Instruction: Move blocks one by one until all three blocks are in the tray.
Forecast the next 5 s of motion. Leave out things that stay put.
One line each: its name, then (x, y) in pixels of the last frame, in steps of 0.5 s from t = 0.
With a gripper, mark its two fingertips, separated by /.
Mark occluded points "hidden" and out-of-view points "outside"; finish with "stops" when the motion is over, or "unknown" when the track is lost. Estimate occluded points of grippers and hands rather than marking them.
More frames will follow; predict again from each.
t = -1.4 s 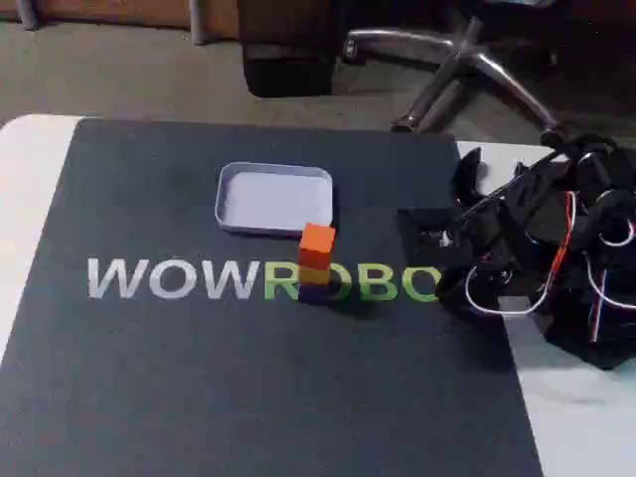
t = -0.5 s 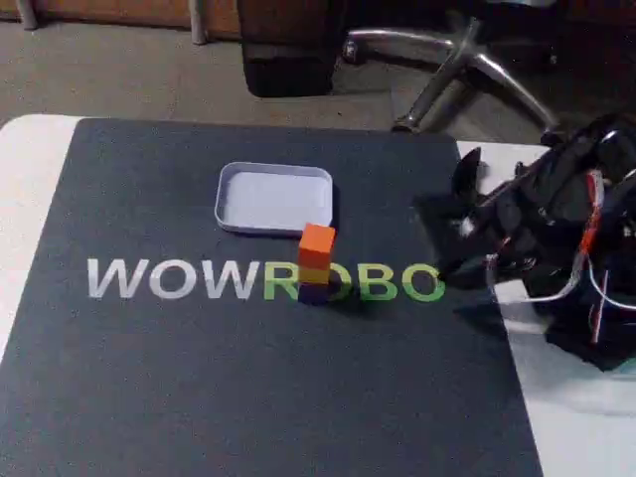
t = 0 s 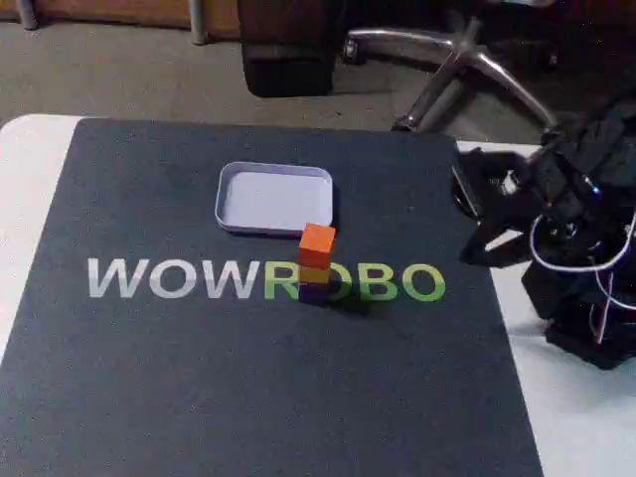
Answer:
gripper: (468, 265)/(468, 265) (472, 263)/(472, 263) (412, 289)/(412, 289) (381, 267)/(381, 269) (373, 253)/(373, 256) (410, 241)/(411, 248) (377, 256)/(378, 265) (346, 261)/(344, 272) (350, 227)/(343, 242) (341, 229)/(330, 250) (339, 222)/(324, 249)

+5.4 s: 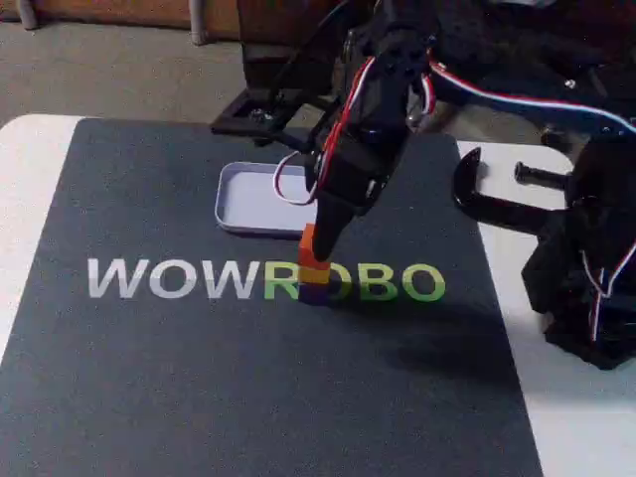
orange block: (316, 246) (315, 246) (315, 246) (316, 246) (317, 246) (315, 246) (309, 240) (302, 221) (295, 201) (287, 190) (278, 185)
gripper: (338, 227)/(321, 257) (337, 221)/(317, 254) (336, 228)/(315, 264) (331, 227)/(309, 262) (328, 228)/(306, 261) (329, 231)/(314, 254) (321, 229)/(308, 247) (315, 187)/(298, 200) (315, 148)/(297, 159) (310, 144)/(280, 163) (304, 156)/(293, 190)

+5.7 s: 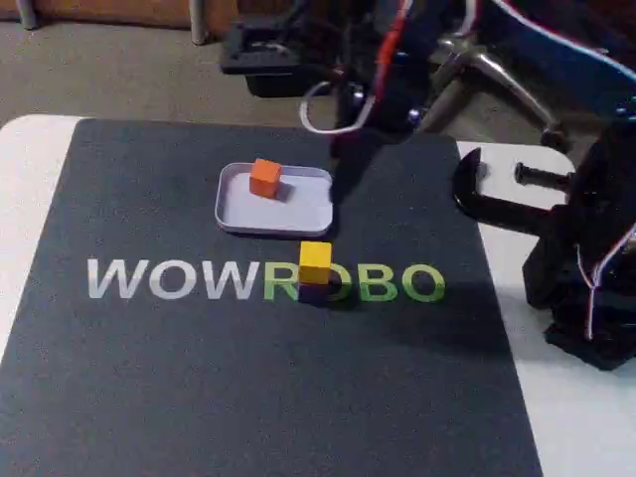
yellow block: (315, 263) (315, 263) (315, 263) (315, 263) (315, 263) (315, 263) (315, 263) (312, 262) (308, 261) (283, 211) (274, 183)
gripper: (331, 159)/(331, 200) (359, 229)/(369, 273) (307, 219)/(307, 259) (328, 219)/(332, 257) (325, 240)/(335, 281) (319, 243)/(327, 283) (316, 248)/(323, 287) (317, 250)/(322, 283) (311, 260)/(313, 281) (287, 212)/(278, 229) (287, 171)/(276, 185)

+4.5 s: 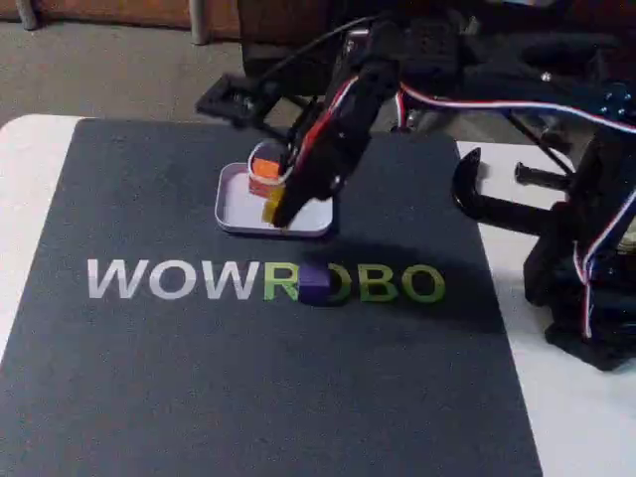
yellow block: (281, 207) (273, 184) (264, 201) stops
purple block: (314, 283) (314, 283) (314, 283) (314, 283) (314, 283) (314, 283) (314, 283) (314, 283) (315, 283) (312, 275) (303, 260)
gripper: (287, 208)/(277, 225) (287, 171)/(276, 186) (288, 172)/(271, 204) (313, 204)/(316, 244) (324, 241)/(331, 281) (326, 260)/(332, 299) (318, 267)/(323, 302) (314, 267)/(317, 299) (316, 271)/(318, 293) (315, 265)/(314, 286) (305, 252)/(301, 273)

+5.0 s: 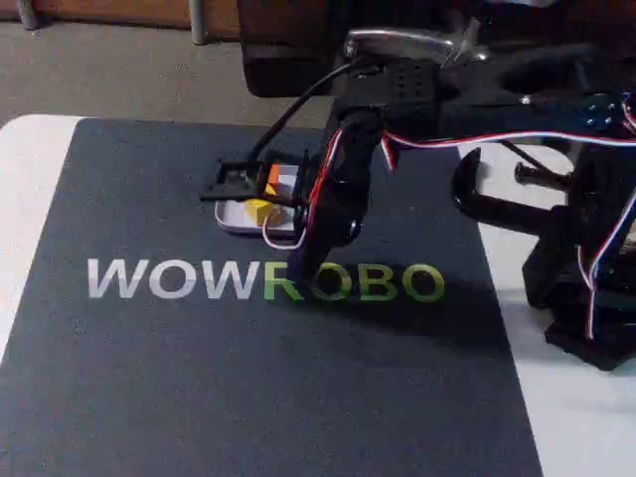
purple block: (303, 262) (301, 234) (300, 206) (298, 183) stops
gripper: (307, 253)/(304, 273) (300, 226)/(293, 247) (305, 190)/(298, 207) (307, 176)/(298, 195) (307, 176)/(294, 202) (301, 176)/(292, 208) (377, 208)/(381, 224) (406, 270)/(406, 270) (435, 322)/(435, 322) (472, 363)/(472, 363) (472, 363)/(473, 364)

